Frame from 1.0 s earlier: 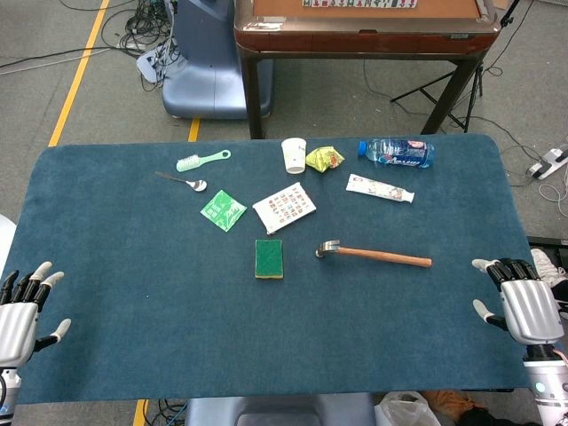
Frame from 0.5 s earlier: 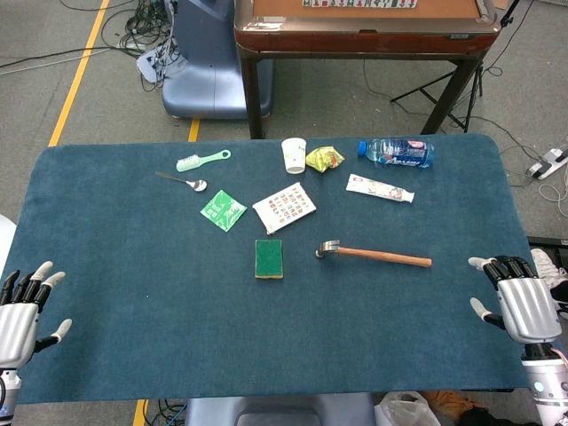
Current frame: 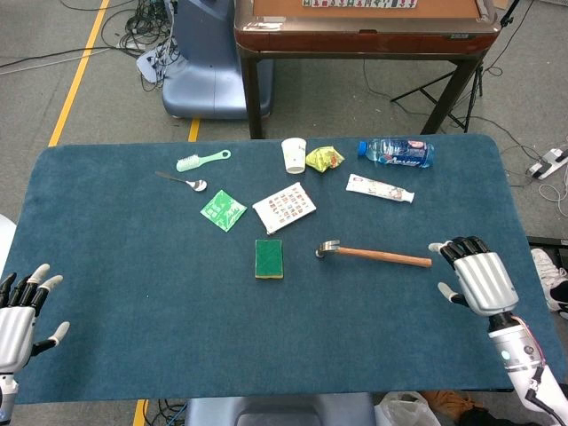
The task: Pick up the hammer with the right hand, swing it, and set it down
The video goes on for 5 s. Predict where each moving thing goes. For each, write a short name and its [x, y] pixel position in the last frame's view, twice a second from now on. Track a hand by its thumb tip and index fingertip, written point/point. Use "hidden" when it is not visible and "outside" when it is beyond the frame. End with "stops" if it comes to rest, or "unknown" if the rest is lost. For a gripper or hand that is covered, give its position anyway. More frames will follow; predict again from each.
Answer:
right robot hand: [439, 284]/[430, 248] [405, 269]/[399, 245] [381, 260]/[375, 242] [363, 259]/[355, 241] [359, 262]/[351, 243] [358, 259]/[350, 246] [359, 258]/[351, 248] [359, 258]/[352, 248] [359, 257]/[353, 248] [357, 255]/[350, 246] [353, 252]/[346, 244]

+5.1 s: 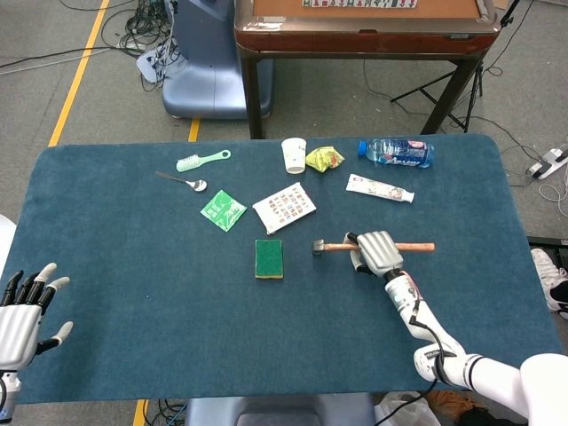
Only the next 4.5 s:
wooden-handled claw hammer: [371, 247] [363, 244] [346, 238] [321, 247] [320, 246] [325, 243] [327, 249] [344, 240] [371, 251] [374, 256]
left robot hand: [72, 322]/[68, 279] [70, 324]/[66, 279] [68, 326]/[64, 280] [62, 330]/[58, 285] [64, 330]/[59, 285] [67, 329]/[62, 284] [64, 331]/[60, 286] [69, 328]/[66, 284] [76, 327]/[73, 283] [75, 329]/[73, 285]
right robot hand: [352, 251]/[345, 243] [343, 247]/[336, 239] [328, 242]/[319, 234] [304, 252]/[296, 244] [302, 251]/[294, 243] [308, 248]/[299, 239] [309, 253]/[301, 246] [326, 244]/[318, 235] [352, 253]/[344, 244] [355, 258]/[348, 249]

